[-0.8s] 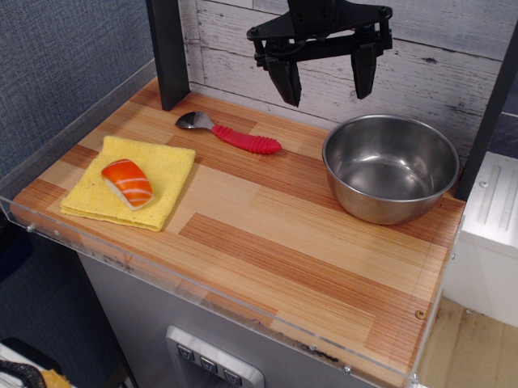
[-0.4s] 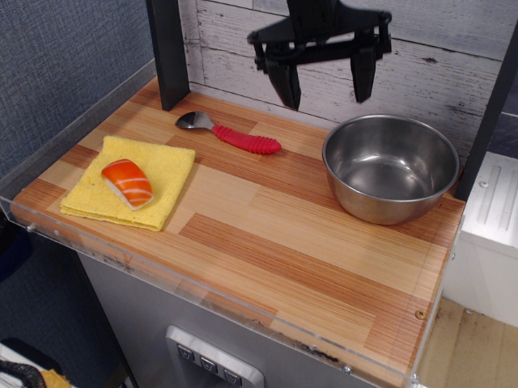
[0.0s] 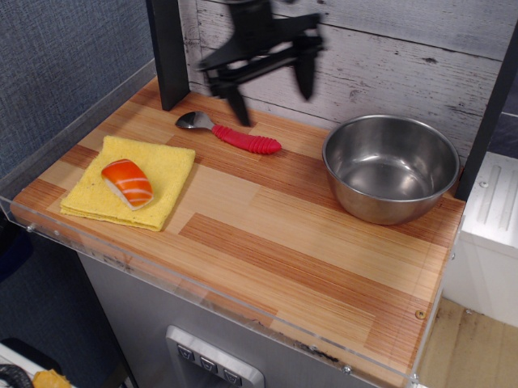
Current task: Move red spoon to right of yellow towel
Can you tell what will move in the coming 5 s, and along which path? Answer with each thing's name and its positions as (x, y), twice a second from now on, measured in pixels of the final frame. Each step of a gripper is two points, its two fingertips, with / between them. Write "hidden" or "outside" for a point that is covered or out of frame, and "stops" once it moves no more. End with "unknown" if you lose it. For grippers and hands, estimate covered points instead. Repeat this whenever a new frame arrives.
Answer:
red-handled spoon: (229, 134) (229, 134) (229, 134) (229, 134) (229, 134) (229, 134) (228, 135) (229, 135) (230, 120) (222, 108) (222, 136)
black robot gripper: (246, 125)/(308, 99) (221, 138)/(256, 101) (245, 151)/(264, 115) (249, 158)/(263, 122) (246, 162)/(260, 126) (253, 169)/(270, 135) (263, 163)/(274, 142) (266, 159)/(274, 144) (270, 142)/(277, 128) (264, 135)/(272, 120) (263, 174)/(274, 157)

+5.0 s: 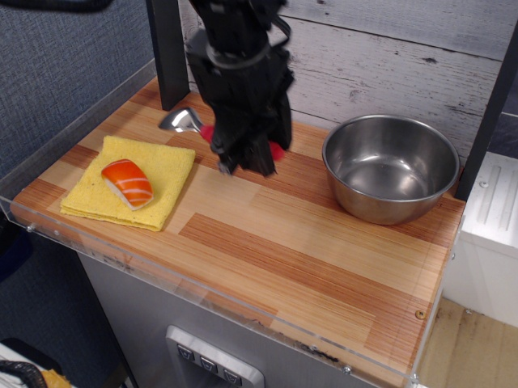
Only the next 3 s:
red-handled spoon: (222, 136) (257, 188) (273, 243) (275, 260) (276, 271) stops
black robot gripper: (263, 174)/(274, 157) (297, 236)/(309, 217) (312, 297)/(325, 277) (313, 318)/(332, 289) (314, 319)/(340, 282) (316, 293)/(350, 248) (319, 267)/(360, 213)

